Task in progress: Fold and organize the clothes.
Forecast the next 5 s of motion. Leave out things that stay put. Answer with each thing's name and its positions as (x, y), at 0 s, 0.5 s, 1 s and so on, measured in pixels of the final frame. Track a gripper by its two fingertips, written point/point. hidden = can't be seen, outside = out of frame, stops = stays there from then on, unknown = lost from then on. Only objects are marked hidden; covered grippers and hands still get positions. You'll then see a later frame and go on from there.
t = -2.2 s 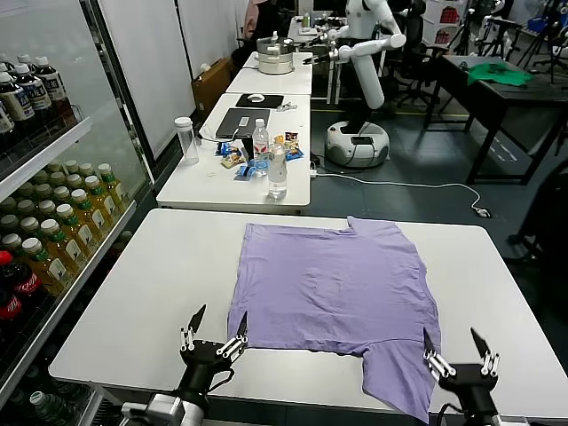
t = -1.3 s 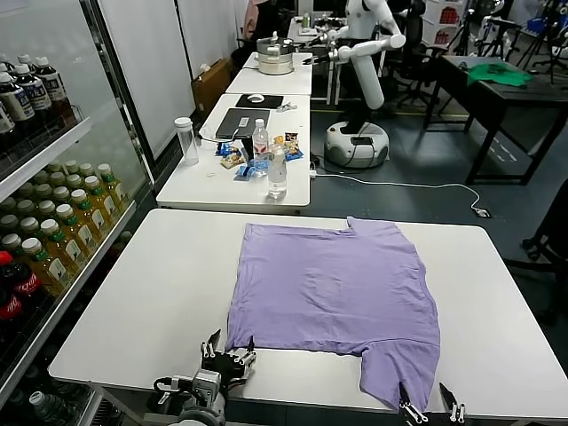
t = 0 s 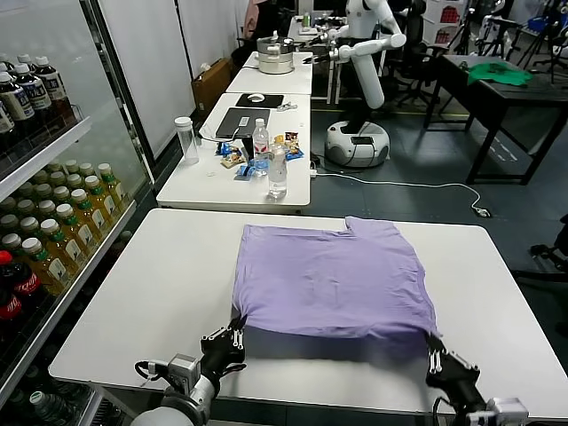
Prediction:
purple t-shirt: (335, 284) (334, 273) (335, 269) (334, 269) (334, 269) (335, 269) (338, 270) (338, 270) (338, 270) (338, 271) (340, 280)
robot's left gripper: (245, 315)/(248, 315) (247, 296)/(249, 296) (246, 284)/(251, 286) (235, 284)/(259, 292) (232, 289)/(263, 297) (247, 295)/(260, 298) (247, 295)/(249, 295) (244, 300)/(258, 303) (231, 303)/(261, 308) (242, 303)/(255, 305) (246, 310)/(248, 311)
robot's right gripper: (423, 321)/(420, 321) (430, 280)/(427, 280) (427, 266)/(422, 267) (440, 262)/(413, 268) (446, 297)/(411, 301) (428, 308)/(409, 310) (424, 305)/(421, 306) stops

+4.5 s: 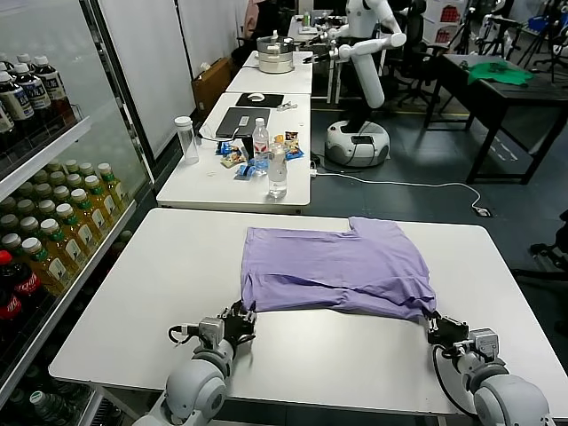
purple t-shirt: (338, 271) (340, 280) (342, 293) (343, 312) (343, 317) (343, 318) (343, 318) (343, 318) (341, 315) (341, 318) (341, 324)
robot's left gripper: (242, 303)/(255, 305) (246, 310)/(248, 311) (242, 328)/(244, 328) (237, 355)/(240, 355) (220, 339)/(243, 345) (214, 294)/(248, 298) (224, 270)/(255, 273) (229, 272)/(256, 275) (242, 277)/(252, 278) (247, 276)/(249, 276) (245, 279)/(247, 279)
robot's right gripper: (422, 305)/(420, 305) (425, 305)/(422, 306) (436, 334)/(434, 334) (446, 358)/(441, 360) (457, 323)/(430, 332) (446, 266)/(412, 271) (414, 244)/(385, 248) (395, 244)/(368, 247) (389, 250)/(372, 251) (388, 246)/(386, 246) (408, 247)/(406, 247)

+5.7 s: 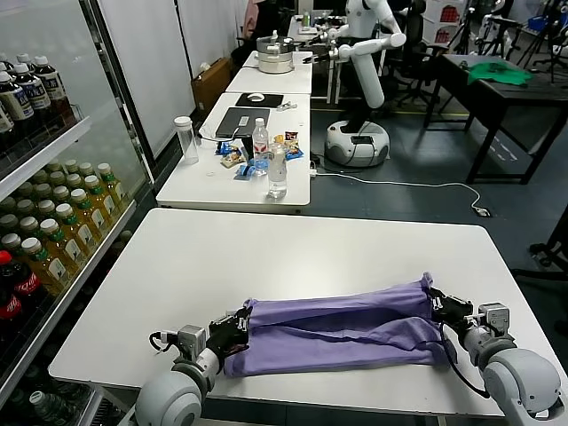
purple t-shirt: (341, 332) (341, 334) (339, 334) (318, 330) (258, 314) (265, 313) (285, 316) (288, 319) (288, 319) (287, 319) (282, 317)
robot's left gripper: (248, 310)/(252, 310) (232, 311)/(256, 315) (222, 331)/(254, 331) (223, 328)/(235, 327) (161, 284)/(164, 284) (211, 271)/(214, 270) (282, 280)/(284, 279) (310, 290)/(325, 287) (262, 287)/(295, 286) (230, 297)/(263, 300) (239, 306)/(257, 306)
robot's right gripper: (425, 286)/(421, 287) (436, 290)/(412, 295) (440, 295)/(405, 303) (440, 293)/(405, 300) (441, 287)/(405, 294) stops

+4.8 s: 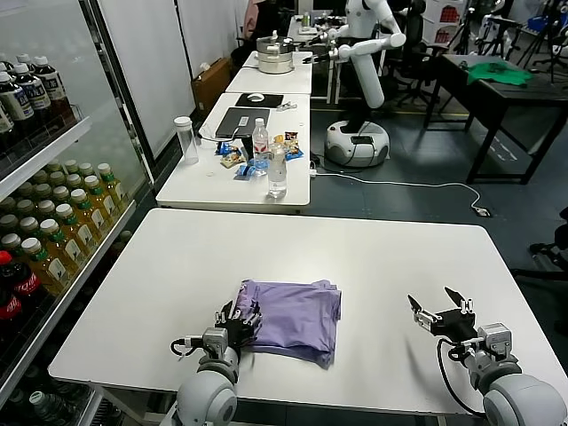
purple t-shirt: (287, 319) (275, 313) (264, 307) (193, 277) (206, 275) (262, 292) (288, 304) (288, 304) (302, 299) (317, 295) (333, 290)
robot's left gripper: (232, 304)/(259, 306) (250, 306)/(257, 305) (230, 287)/(232, 286) (166, 242)/(168, 241) (223, 258)/(225, 258) (300, 276)/(303, 276) (319, 273)/(342, 274) (240, 262)/(275, 263) (195, 271)/(232, 270) (188, 275)/(225, 273) (187, 278)/(225, 277)
robot's right gripper: (441, 287)/(406, 295) (442, 285)/(406, 294) (441, 285)/(405, 294) (437, 286)/(401, 294) (435, 286)/(398, 295) (435, 283)/(399, 292) (433, 278)/(397, 286) (393, 280)/(360, 288) (356, 293)/(326, 298) (343, 295)/(331, 297) (379, 275)/(375, 276)

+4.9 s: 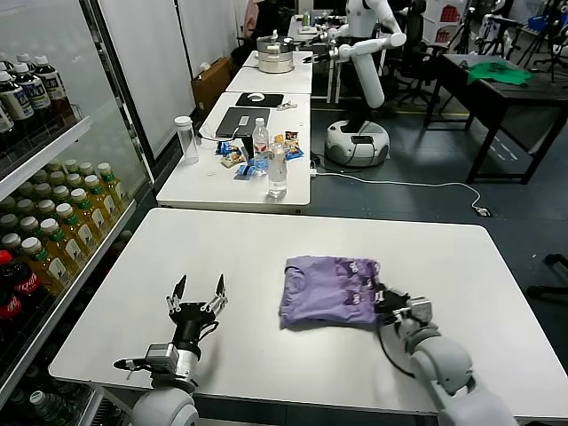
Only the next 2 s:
purple t-shirt: (329, 291) (348, 288) stops
robot's left gripper: (187, 277)/(224, 276) (191, 281)/(228, 280) (205, 285)/(242, 286) (208, 288)/(246, 289) (207, 290)/(245, 290)
robot's right gripper: (369, 281)/(366, 282) (411, 259)/(392, 264) (446, 270)/(408, 277) (455, 281)/(415, 287) (457, 284)/(415, 290)

